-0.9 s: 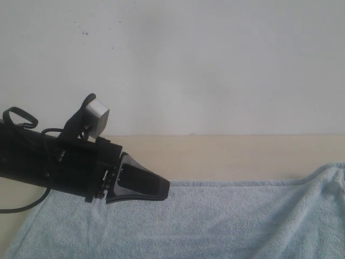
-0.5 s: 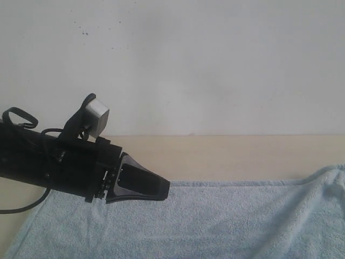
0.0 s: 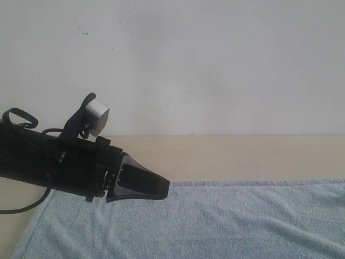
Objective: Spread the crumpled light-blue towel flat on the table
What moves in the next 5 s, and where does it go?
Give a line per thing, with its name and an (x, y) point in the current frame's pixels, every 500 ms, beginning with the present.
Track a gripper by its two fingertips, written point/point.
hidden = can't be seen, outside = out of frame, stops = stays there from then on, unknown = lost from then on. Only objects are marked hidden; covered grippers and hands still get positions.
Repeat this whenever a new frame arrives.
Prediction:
robot's left gripper: (168, 192)/(169, 192) (118, 196)/(120, 196) outside outside stops

